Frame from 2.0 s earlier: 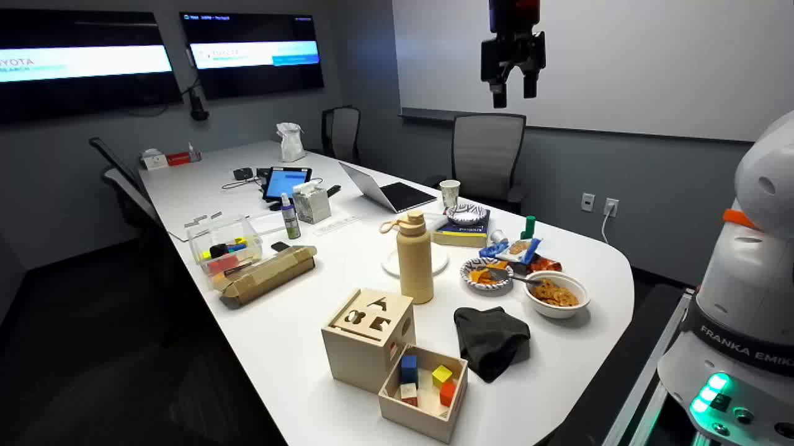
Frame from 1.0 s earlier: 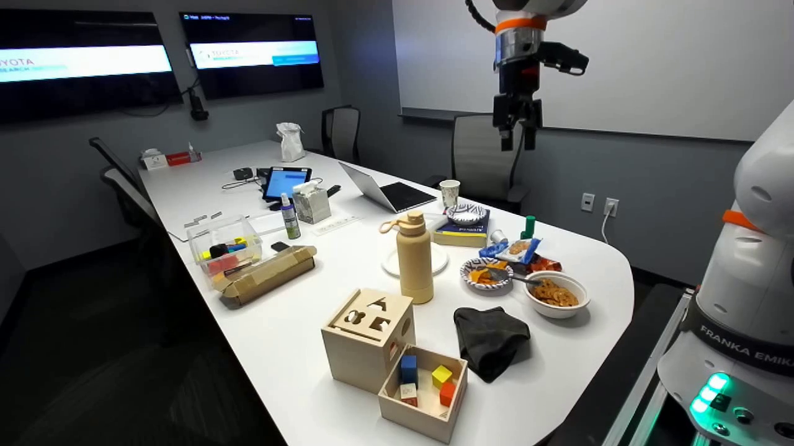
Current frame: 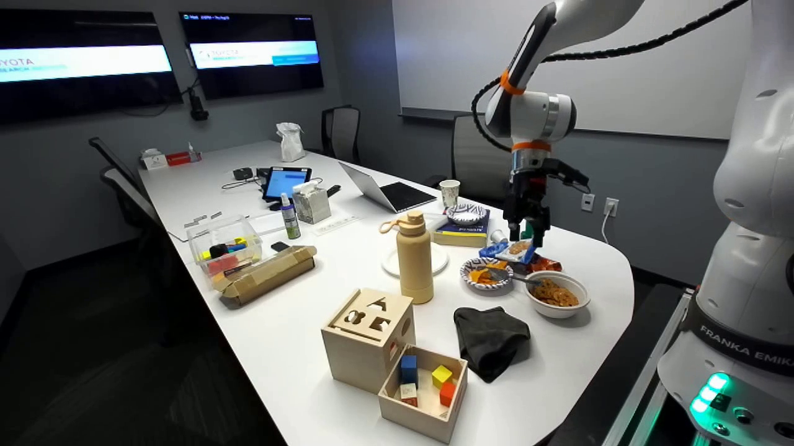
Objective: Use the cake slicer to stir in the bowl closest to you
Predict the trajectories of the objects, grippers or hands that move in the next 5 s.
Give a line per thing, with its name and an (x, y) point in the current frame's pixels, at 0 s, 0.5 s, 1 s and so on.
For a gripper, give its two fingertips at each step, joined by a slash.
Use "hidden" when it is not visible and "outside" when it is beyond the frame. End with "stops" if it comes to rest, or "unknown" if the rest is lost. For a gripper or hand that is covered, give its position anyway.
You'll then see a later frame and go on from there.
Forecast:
metal cake slicer: (511, 276) (511, 276) (511, 276) (511, 276) (511, 276) (510, 276) (508, 275) (507, 273) (524, 262) (545, 251) (559, 249)
gripper: (538, 248)/(517, 242) (541, 268)/(520, 262) (542, 273)/(522, 267) (537, 282)/(517, 277) (544, 288)/(523, 282) (538, 293)/(526, 289) (533, 290)/(532, 290) (533, 289)/(532, 288) (547, 270)/(546, 269) (595, 241)/(594, 241) (594, 232)/(592, 232)

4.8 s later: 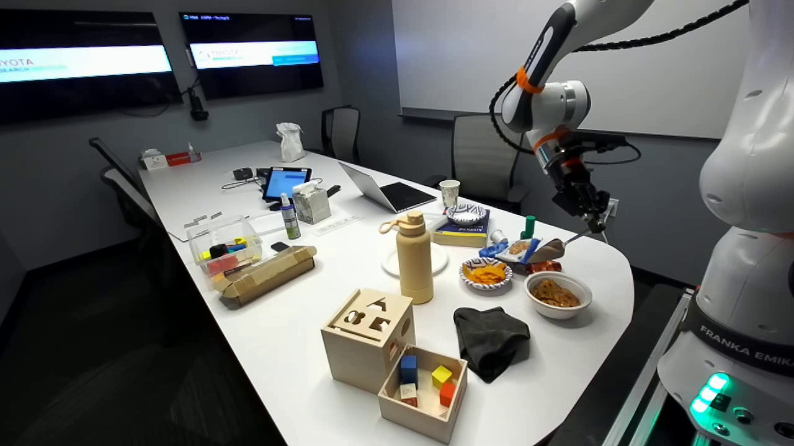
metal cake slicer: (557, 247) (562, 253) (562, 259) (561, 264) (561, 269) (547, 265) (534, 261) (542, 262) (553, 264) (553, 267) (544, 265)
white bowl of pretzels: (558, 295) (558, 295) (552, 294) (545, 294) (538, 294) stops
gripper: (602, 231)/(600, 231) (591, 237)/(589, 237) (601, 248)/(599, 248) (597, 250)/(596, 250) (590, 246)/(588, 246) (589, 243)/(587, 243) (568, 240)/(567, 240) (568, 241)/(567, 241) (581, 239)/(580, 240) (580, 241)/(579, 241) (567, 241)/(566, 241)

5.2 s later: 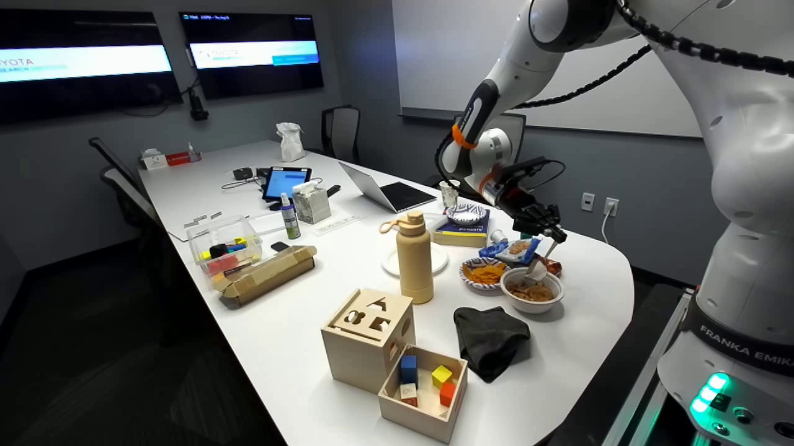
metal cake slicer: (541, 261) (550, 266) (550, 269) (544, 271) (546, 270) (546, 273) (546, 273) (551, 271) (555, 271) (550, 269) (552, 263)

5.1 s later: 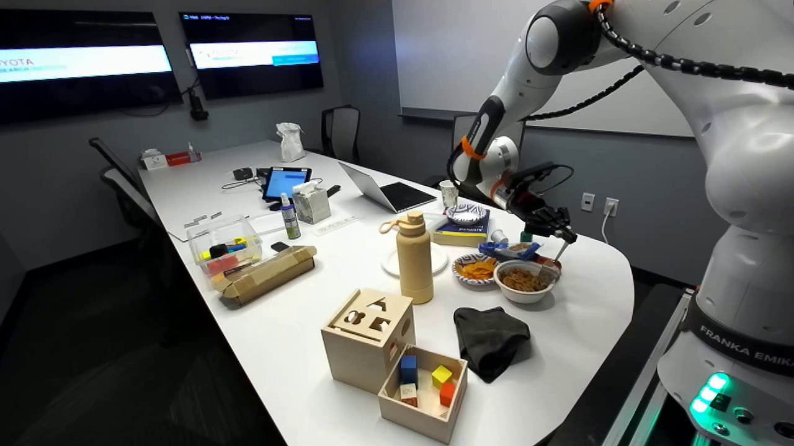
metal cake slicer: (553, 261) (541, 257) (534, 257) (538, 261) (556, 263) (553, 259) (535, 252) (512, 246) (490, 253) (490, 263) (495, 264)
gripper: (576, 239)/(575, 239) (568, 237)/(567, 237) (566, 239)/(564, 239) (567, 243)/(566, 243) (587, 238)/(586, 238) (589, 236)/(588, 236) (582, 228)/(581, 228) (546, 232)/(545, 232) (520, 249)/(519, 249) (519, 263)/(518, 263) (522, 266)/(521, 266)

